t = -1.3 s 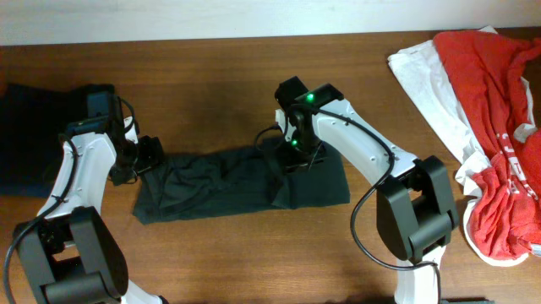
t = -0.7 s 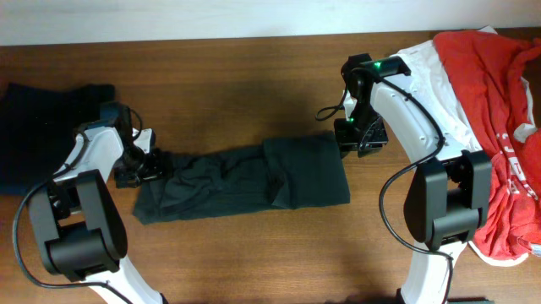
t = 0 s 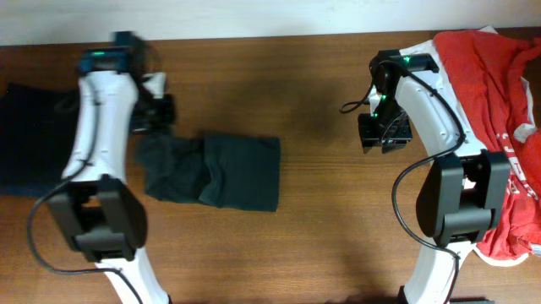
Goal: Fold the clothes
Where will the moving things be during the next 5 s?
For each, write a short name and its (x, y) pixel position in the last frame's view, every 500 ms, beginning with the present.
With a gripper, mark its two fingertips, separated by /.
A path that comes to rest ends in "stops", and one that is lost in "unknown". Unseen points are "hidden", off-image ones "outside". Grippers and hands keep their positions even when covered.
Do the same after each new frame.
dark green garment: (211, 171) (235, 173) (235, 173) (244, 175) (250, 176) (255, 176) (260, 177) (272, 168) (210, 139) (95, 99) (33, 114)
robot's left gripper: (171, 132)/(171, 132) (245, 151)/(247, 152) (226, 138)/(227, 139) (255, 151)/(281, 159) (196, 139)/(214, 139) (204, 171)/(217, 166) (237, 155)/(252, 162) (226, 127)/(256, 123) (266, 128)/(267, 128) (77, 73)/(78, 73) outside
robot's right gripper: (366, 152)/(383, 152) (365, 153)/(383, 152) (365, 153)/(383, 152) (365, 154)/(384, 153) (253, 187)/(265, 182) (317, 156)/(333, 149) (291, 189)/(308, 192) (329, 119)/(349, 118) (374, 116)/(394, 118) (413, 112)/(434, 116) (409, 112)/(438, 118)

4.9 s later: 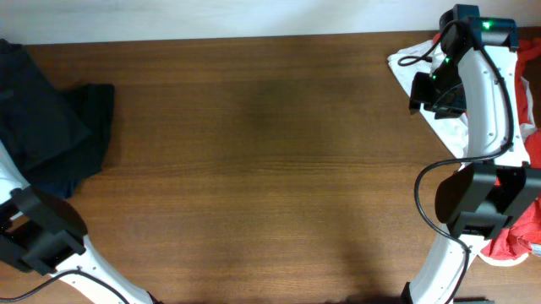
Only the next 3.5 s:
dark green garment: (32, 112) (35, 128) stops
robot's left gripper: outside (98, 86)/(141, 82) (102, 145)/(156, 142) (111, 220)/(166, 218) (112, 221)/(166, 218) (112, 221)/(166, 218) (112, 222)/(166, 219) (136, 197)/(185, 200)
robot's right gripper: (412, 113)/(435, 117) (390, 120)/(425, 127) (379, 218)/(426, 203) (392, 233)/(443, 222) (379, 190)/(428, 180) stops

